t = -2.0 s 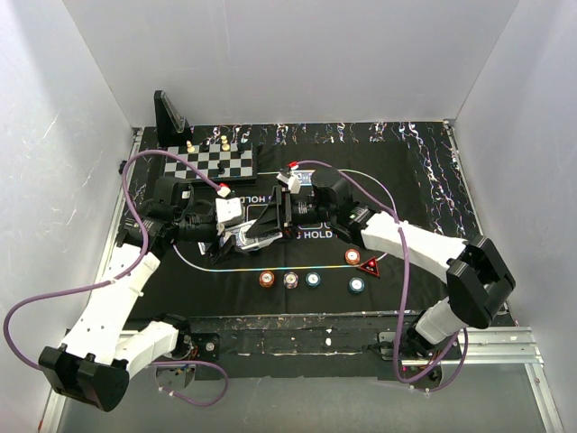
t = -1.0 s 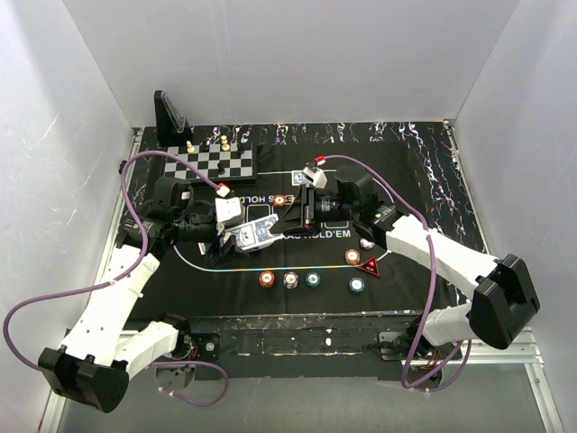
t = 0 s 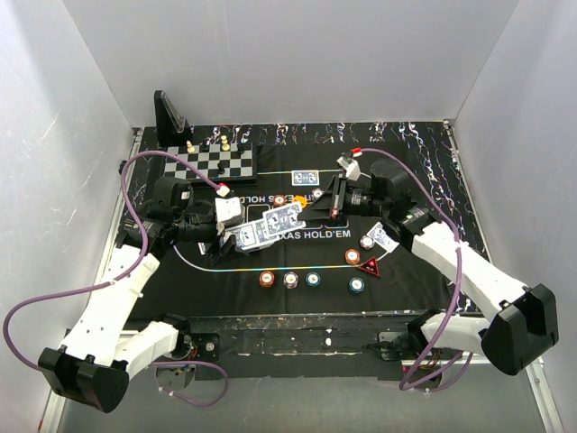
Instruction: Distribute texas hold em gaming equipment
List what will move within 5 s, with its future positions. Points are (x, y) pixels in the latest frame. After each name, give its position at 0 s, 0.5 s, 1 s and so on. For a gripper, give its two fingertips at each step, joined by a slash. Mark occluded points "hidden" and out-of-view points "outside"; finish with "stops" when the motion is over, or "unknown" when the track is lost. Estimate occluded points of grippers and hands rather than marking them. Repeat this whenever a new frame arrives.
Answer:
blue-backed playing card: (283, 218) (298, 199) (248, 214) hidden hidden hidden hidden hidden hidden hidden hidden
blue-backed playing card: (259, 233) (259, 233) (256, 235) (256, 235) (256, 235) (256, 236) (255, 236) (256, 234) (259, 232) (264, 230) (270, 227)
robot's right gripper: (298, 216)/(298, 216) (312, 196)/(312, 196) (255, 211)/(255, 211) (224, 225)/(224, 225) (230, 222)/(231, 222) (229, 203)/(245, 213) (270, 195)/(282, 206) (258, 224)/(268, 232) (255, 234)/(261, 237) (260, 232)/(262, 234) (274, 228)/(275, 229)

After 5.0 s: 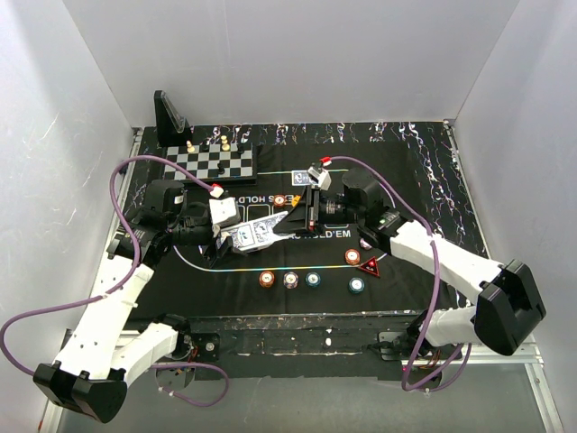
blue-backed playing card: (270, 227) (290, 197) (309, 167) (315, 164) (316, 170) (316, 176) stops
robot's right gripper: (274, 228)/(275, 229) (300, 207)/(300, 207) (317, 154)/(317, 154) (317, 168)/(317, 168) (318, 163)/(328, 174) (322, 164)/(340, 177) (282, 217)/(295, 225) (253, 231)/(265, 238) (254, 232)/(259, 238) (260, 236)/(262, 238) (273, 229)/(275, 232)

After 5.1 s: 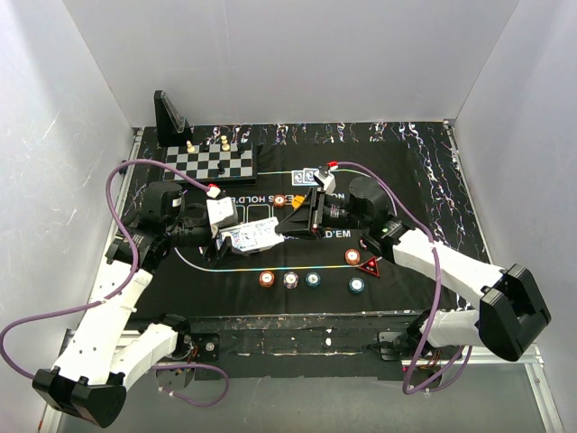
deck of playing cards: (245, 237) (245, 236) (245, 235) (245, 235) (245, 234) (245, 234) (248, 232) (251, 225) stops
blue-backed playing card: (262, 233) (260, 232) (263, 232) (267, 232) (274, 230) (284, 228) (290, 226) (301, 206) (340, 213) (380, 224) (390, 232)
robot's left gripper: (244, 231)/(249, 254) (244, 229)/(250, 253) (245, 229)/(250, 252) (245, 227)/(251, 251) (246, 226)/(252, 250) (247, 228)/(253, 252) (252, 226)/(258, 249) (257, 219)/(262, 241) stops
robot's right gripper: (275, 227)/(277, 230) (262, 233)/(267, 239) (267, 231)/(270, 234) (274, 232)/(275, 233) (283, 229)/(283, 230) (293, 228)/(293, 228) (298, 225)/(298, 225) (311, 205)/(311, 205) (360, 192)/(360, 192) (387, 226)/(387, 226) (398, 232)/(398, 232)

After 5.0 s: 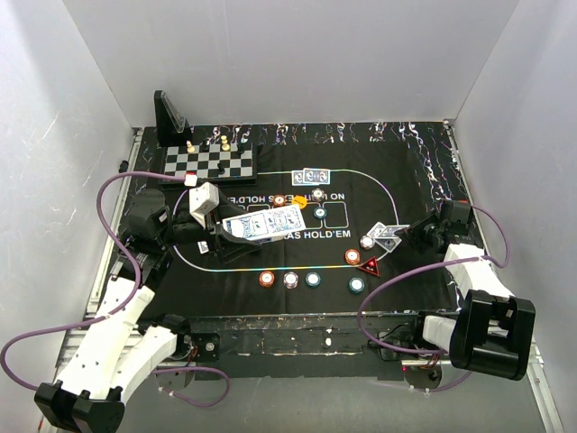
deck of playing cards: (252, 226) (252, 227) (252, 228) (252, 228) (252, 227) (252, 228) (251, 229) (250, 233) (249, 237) stops
blue-backed red face card: (283, 220) (283, 223) (283, 224) (283, 224) (283, 224) (282, 225) (277, 225) (274, 228) (270, 232) (268, 234) (267, 236)
robot's left gripper: (257, 219)/(262, 243) (258, 221)/(261, 245) (258, 222)/(261, 246) (259, 222)/(262, 246) (259, 221)/(262, 245) (258, 221)/(261, 245) (256, 221)/(260, 245) (256, 226)/(259, 249) (253, 229)/(257, 253) (249, 234)/(253, 257) (249, 236)/(254, 258)
robot's right gripper: (398, 232)/(398, 232) (396, 239)/(402, 250) (372, 226)/(383, 240) (334, 199)/(336, 211) (284, 211)/(286, 222) (265, 221)/(266, 228) (260, 227)/(261, 228) (260, 231)/(261, 232) (257, 235)/(258, 236) (254, 238)/(259, 243) (266, 238)/(273, 244)

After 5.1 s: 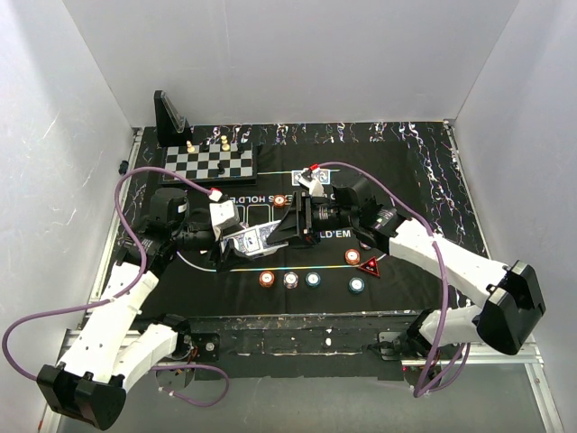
deck of playing cards: (248, 242) (248, 243) (248, 245) (249, 247) (254, 239) (256, 231) (252, 231) stops
blue-backed red face card: (267, 236) (270, 238) (276, 239) (286, 234) (310, 201) (334, 181) (339, 202) (328, 213) hidden hidden hidden
blue-backed playing card: hidden hidden hidden (271, 245) (284, 234) (294, 218) (294, 211) stops
robot's left gripper: (250, 236)/(254, 258) (250, 238)/(254, 260) (250, 238)/(254, 261) (252, 241)/(257, 262) (258, 237)/(261, 257) (261, 227)/(262, 246) (259, 224)/(258, 246) stops
robot's right gripper: (267, 240)/(273, 245) (272, 244)/(276, 247) (283, 242)/(284, 243) (295, 234)/(295, 235) (308, 205)/(308, 205) (349, 169)/(349, 169) (345, 200)/(345, 200) (339, 210)/(339, 210) (313, 222)/(313, 222) (301, 225)/(301, 225) (286, 235)/(286, 235)

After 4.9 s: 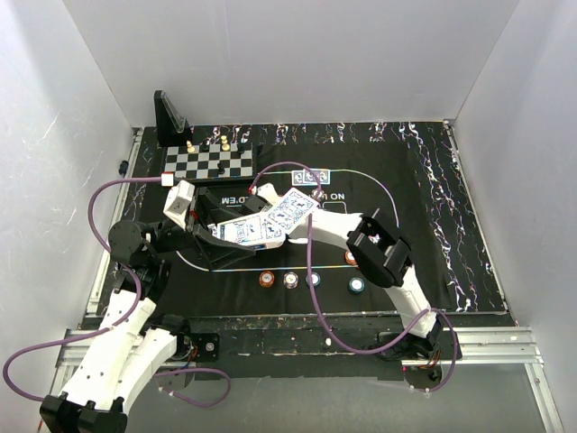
blue-backed playing card: (293, 210) (293, 210) (293, 209) (292, 208) (292, 207) (291, 207) (299, 200) (307, 194) (313, 189) hidden hidden
robot's right gripper: (287, 233)/(287, 233) (276, 237)/(290, 229) (280, 245)/(299, 239) (324, 235)/(343, 242) (327, 222)/(333, 229) (306, 196)/(308, 206) (294, 198)/(295, 199) (310, 181)/(310, 181) (319, 196)/(319, 196) (307, 204)/(307, 204) (309, 213)/(309, 213)

